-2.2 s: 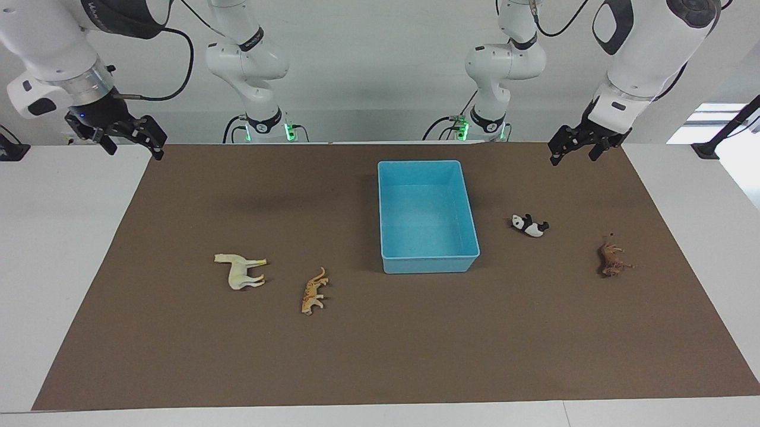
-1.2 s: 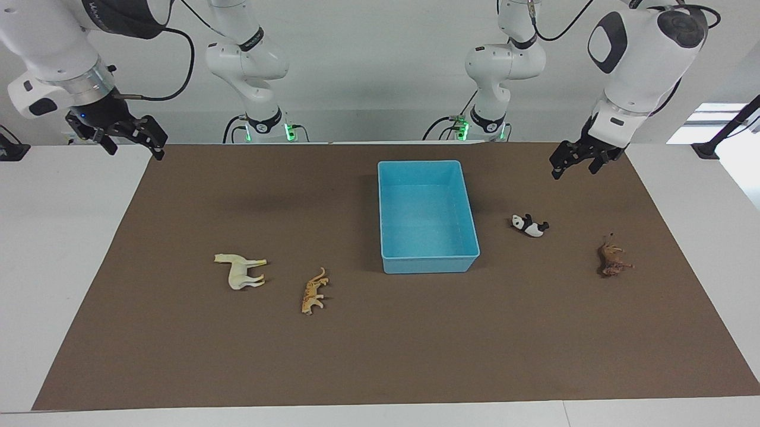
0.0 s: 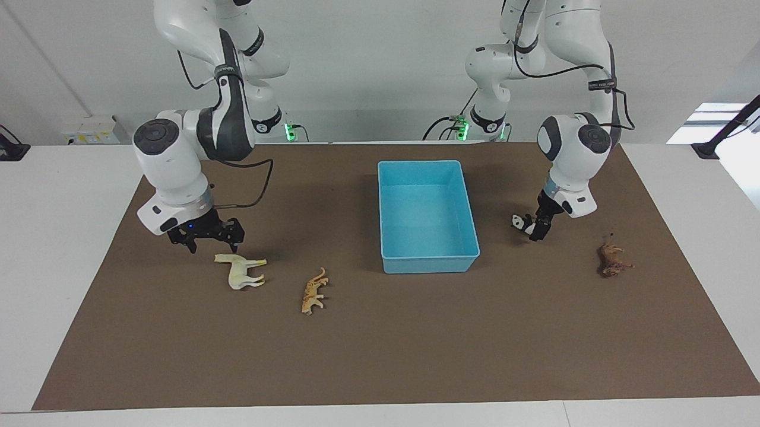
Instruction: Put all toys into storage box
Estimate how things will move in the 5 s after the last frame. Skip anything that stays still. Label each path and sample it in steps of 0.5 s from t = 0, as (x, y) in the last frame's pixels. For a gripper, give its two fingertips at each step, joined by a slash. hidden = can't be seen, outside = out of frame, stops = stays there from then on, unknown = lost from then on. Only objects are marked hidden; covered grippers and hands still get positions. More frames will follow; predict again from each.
cream toy horse: (241, 272) (241, 272) (242, 272) (244, 273) (279, 261) (340, 241) (400, 221) (423, 218) (412, 231) (403, 242) (403, 242)
toy panda: (530, 225) (528, 225) (528, 216) (480, 210) (446, 213) stops
robot's left gripper: (534, 240)/(540, 218) (532, 237)/(535, 225) (545, 227)/(548, 217) (452, 221)/(459, 213) (454, 217)/(475, 200) (498, 216)/(523, 201) (498, 216)/(523, 201) (527, 216)/(556, 204) (527, 216)/(557, 205) (530, 216)/(561, 205) (562, 205)/(595, 198)
robot's right gripper: (198, 255)/(236, 254) (224, 271)/(259, 266) (227, 276)/(261, 267) (230, 277)/(256, 270) (236, 278)/(251, 273) (300, 236)/(317, 234) (415, 204)/(431, 203) (402, 208)/(436, 207) (345, 234)/(382, 240) (284, 267)/(320, 274) (286, 281)/(320, 288)

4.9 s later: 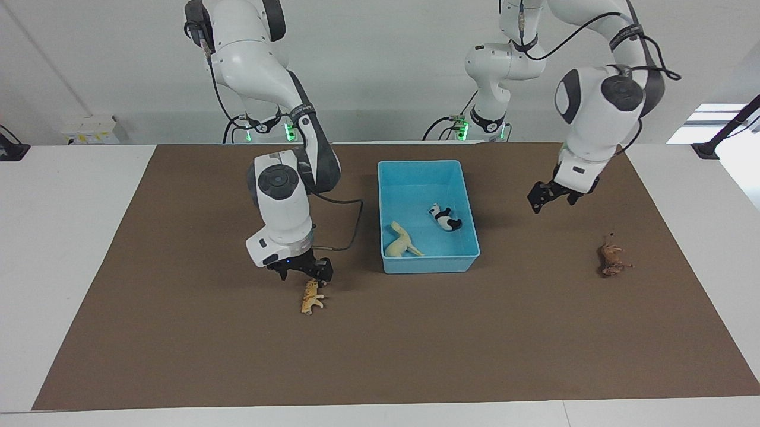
orange toy tiger: (313, 292) (313, 292) (315, 293) (325, 293) (323, 293) (315, 292) (297, 285) (292, 282) (299, 281) (360, 248) (406, 221)
brown toy lion: (613, 259) (613, 259) (613, 259) (613, 259) (613, 258) (606, 251) (567, 227) (482, 203) (432, 223) (416, 229) (416, 229)
robot's left gripper: (540, 211)/(573, 203) (588, 208)/(622, 203) (620, 240)/(654, 237) (607, 260)/(640, 259) (600, 261)/(627, 260) (609, 261)/(615, 260) (547, 223)/(553, 220) (441, 203)/(447, 200) (457, 201)/(479, 186) (545, 173)/(577, 163) (568, 173)/(604, 168)
robot's right gripper: (286, 279)/(319, 286) (289, 291)/(323, 297) (295, 297)/(327, 303) (308, 293)/(340, 298) (321, 298)/(327, 299) (317, 296)/(320, 296) (297, 280)/(300, 281) (293, 279)/(296, 279) (295, 278)/(298, 279) (354, 253)/(357, 253) (422, 211)/(426, 211)

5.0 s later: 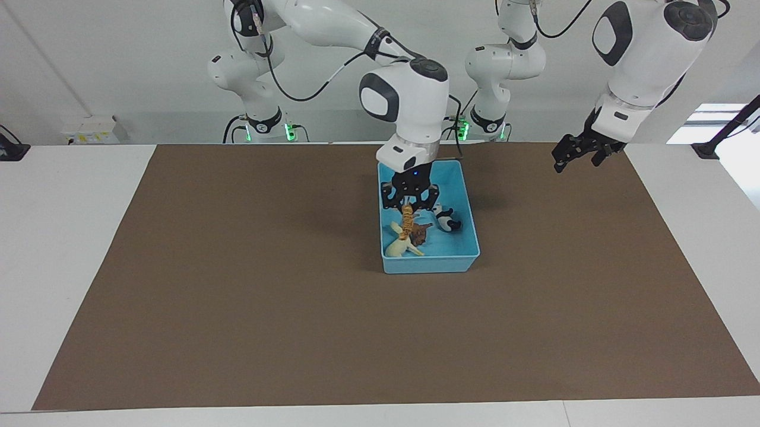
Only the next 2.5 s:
orange toy tiger: (407, 221) (444, 240) stops
robot's right gripper: (422, 211)/(426, 211) (407, 202)/(435, 203) (383, 207)/(420, 210) (297, 226)/(339, 228) (182, 228)/(226, 231) (135, 169)/(179, 174)

